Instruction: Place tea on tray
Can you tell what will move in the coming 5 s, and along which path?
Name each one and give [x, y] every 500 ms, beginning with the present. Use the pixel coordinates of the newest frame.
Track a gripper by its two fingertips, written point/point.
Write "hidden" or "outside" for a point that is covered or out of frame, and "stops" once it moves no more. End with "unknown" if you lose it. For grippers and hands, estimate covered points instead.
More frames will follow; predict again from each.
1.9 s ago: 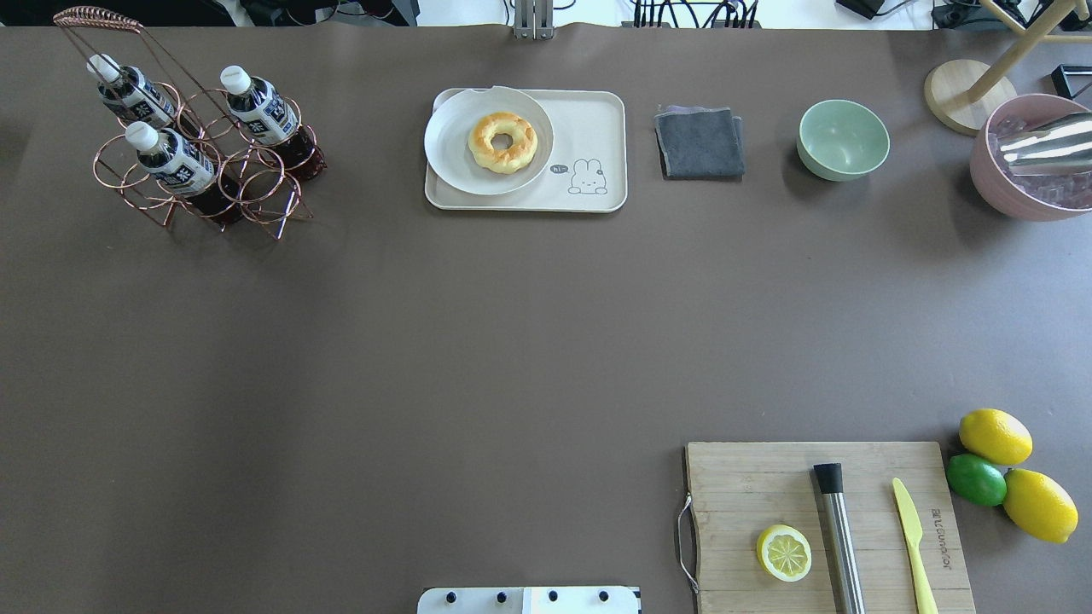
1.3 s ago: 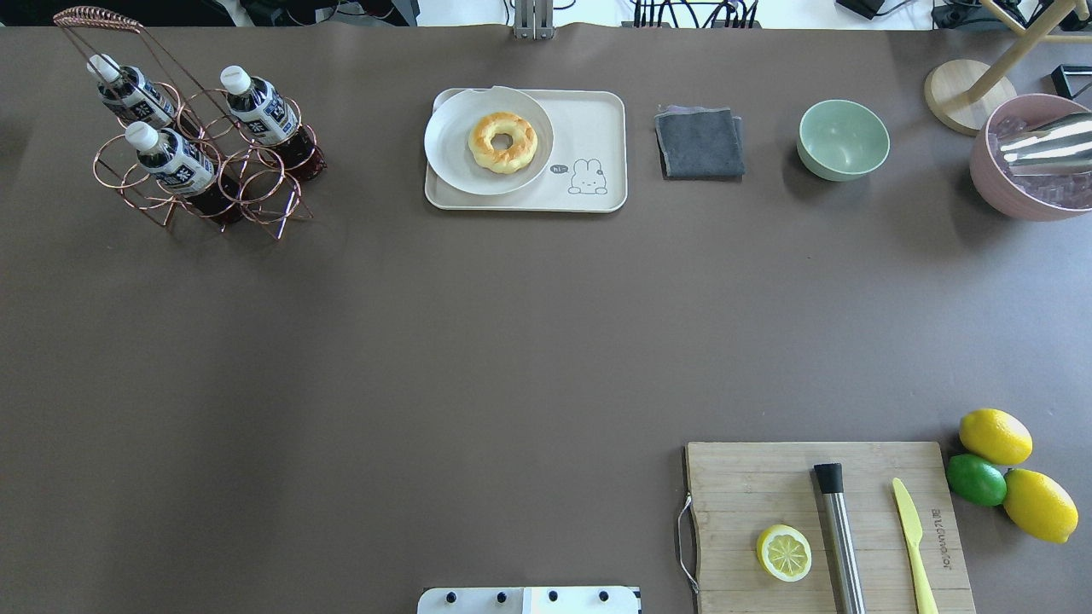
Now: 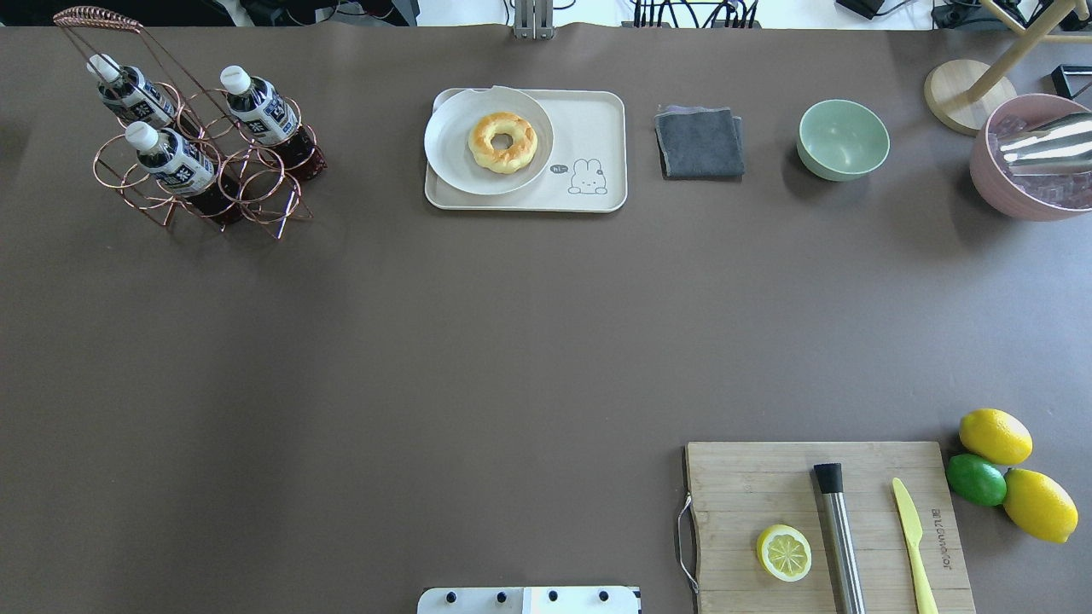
robot's left gripper: outside outside outside outside outside outside outside outside outside/[28, 121] [62, 108]/[136, 124] [110, 129]/[180, 143]

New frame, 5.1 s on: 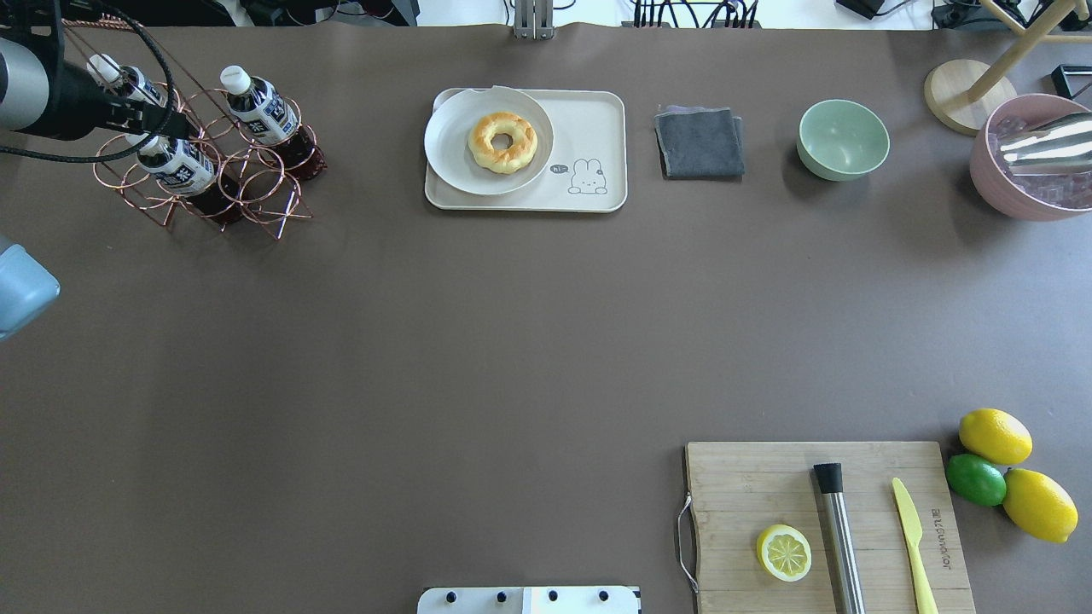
tea bottle with white cap: [188, 174] [188, 174] [188, 174] [188, 174] [174, 161] [148, 136] [122, 111] [108, 102] [302, 223] hidden hidden
robot's left gripper: [113, 131]/[182, 144] [123, 148]/[191, 155] [115, 149]/[182, 155] [117, 148]/[177, 152] [138, 149]/[163, 150] [102, 114]/[127, 115] [20, 59]/[46, 56] [37, 102]/[67, 99] [258, 205]/[290, 200] [446, 302]/[477, 298] [490, 337]/[519, 335]

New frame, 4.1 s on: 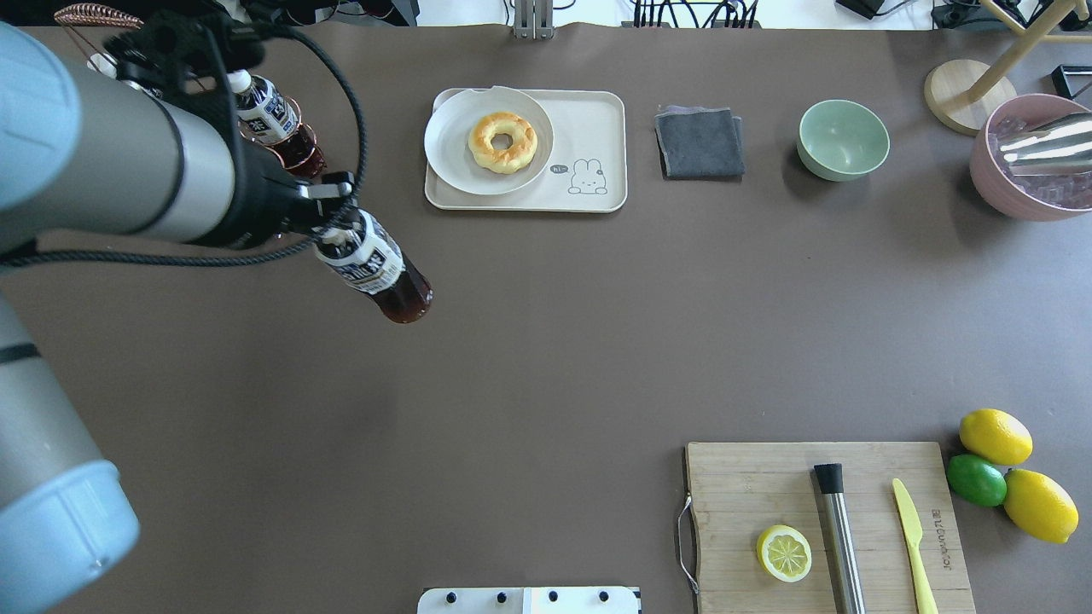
tea bottle with white cap: [374, 268] hidden hidden hidden hidden [524, 360] stops
robot's left gripper: [316, 240]/[348, 236] [472, 315]/[502, 312] [493, 344]/[522, 342] [493, 353]/[522, 351] [476, 353]/[538, 349] [364, 297]/[449, 298] [216, 220]/[301, 233] [91, 204]/[163, 225] [33, 199]/[101, 221] stops
robot's right gripper: outside outside outside outside outside outside [851, 275]/[918, 266] [612, 314]/[692, 308] [487, 317]/[563, 309] [485, 331]/[551, 317] [492, 339]/[552, 325]

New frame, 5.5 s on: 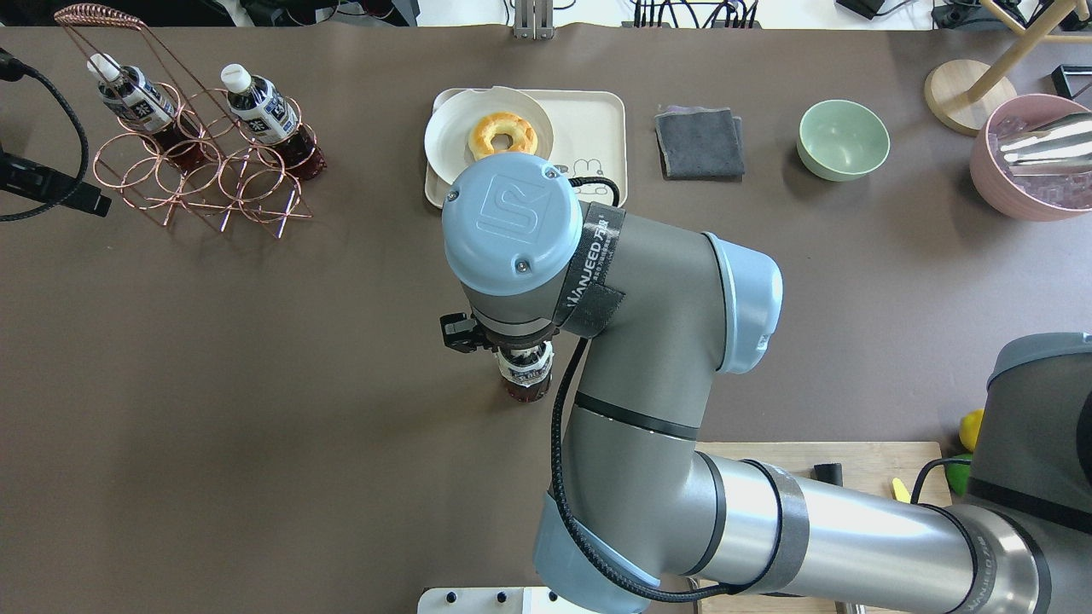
tea bottle with white cap: [524, 360] [526, 344] [546, 270] [569, 189] [589, 128] [595, 113] stops
robot's left gripper: [31, 198]/[100, 220] [28, 199]/[97, 221] outside/[50, 208] outside outside outside outside outside outside outside outside
robot's right gripper: [490, 346]/[544, 334] [502, 340]/[530, 334] [525, 256]/[554, 253] [558, 138]/[586, 136] [579, 79]/[605, 79] [586, 78]/[611, 77] [586, 78]/[610, 78] [571, 68]/[623, 66] [689, 59]/[762, 60] [960, 138]/[1037, 129] outside

